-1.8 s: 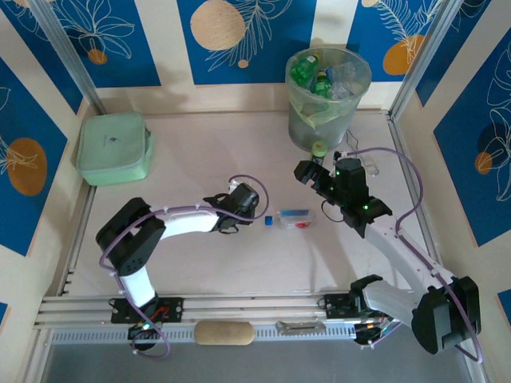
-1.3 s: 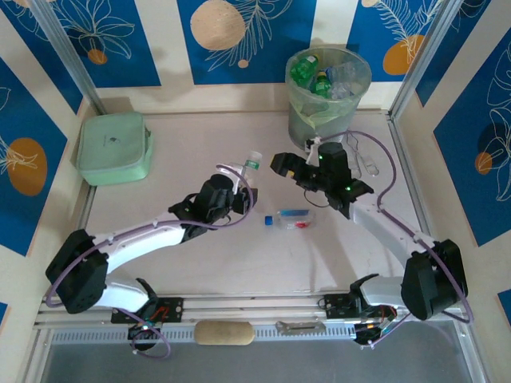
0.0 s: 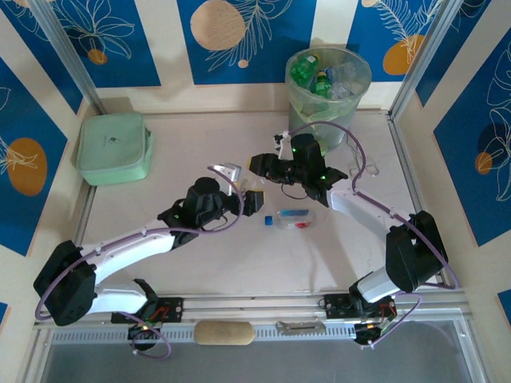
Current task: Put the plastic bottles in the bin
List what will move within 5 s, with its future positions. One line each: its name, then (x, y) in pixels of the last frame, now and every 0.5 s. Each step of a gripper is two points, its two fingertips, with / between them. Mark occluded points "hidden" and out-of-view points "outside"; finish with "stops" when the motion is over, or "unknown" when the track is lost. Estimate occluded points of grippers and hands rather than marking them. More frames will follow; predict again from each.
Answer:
clear bottle with white cap and green label: (251, 177) (290, 147) (322, 92) (330, 63) (329, 69) (328, 73) (337, 73) stops
robot's left gripper: (236, 182)/(261, 190) (196, 185)/(219, 178) (197, 198)/(217, 186) (196, 197)/(216, 186) stops
robot's right gripper: (250, 164)/(257, 167) (292, 134)/(300, 138) (331, 68)/(341, 72) (338, 35)/(347, 40) (335, 47)/(347, 56) (339, 36)/(359, 52) (327, 38)/(356, 46) (288, 112)/(316, 109) (266, 200)/(291, 189) (272, 233)/(294, 213) (285, 224)/(302, 201)

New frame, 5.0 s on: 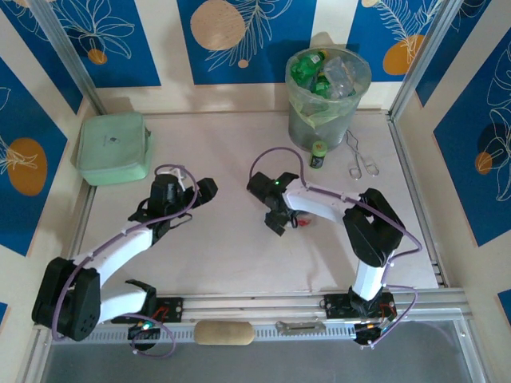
clear bottle with blue cap: (291, 219) (293, 211) (293, 211) (292, 213) (282, 186) (278, 120) (301, 53) (319, 50) (333, 61) (329, 66) (324, 71)
robot's right gripper: (285, 224)/(302, 202) (283, 209)/(303, 191) (283, 217)/(301, 202) (285, 217)/(299, 206) (277, 199)/(288, 191) (269, 113)/(283, 109) (292, 51)/(306, 51) (312, 48)/(325, 50) (331, 57)/(344, 61) (320, 61)/(340, 66) (315, 47)/(342, 51)

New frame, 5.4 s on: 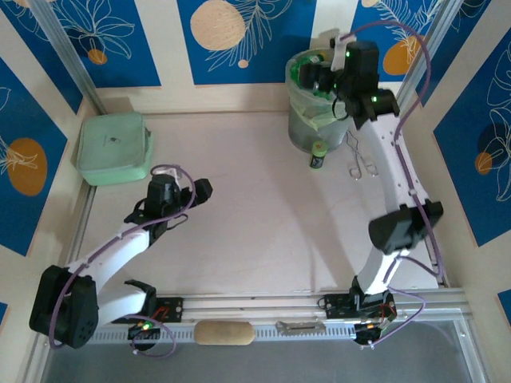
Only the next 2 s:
robot's left gripper: (184, 193)/(206, 184) (160, 182)/(187, 175) (140, 182)/(170, 177) (148, 183)/(177, 183) (150, 181)/(178, 182)
robot's right gripper: (308, 69)/(339, 68) (318, 154)/(349, 153) (323, 187)/(350, 187) (324, 179)/(350, 179) (325, 177)/(350, 177)

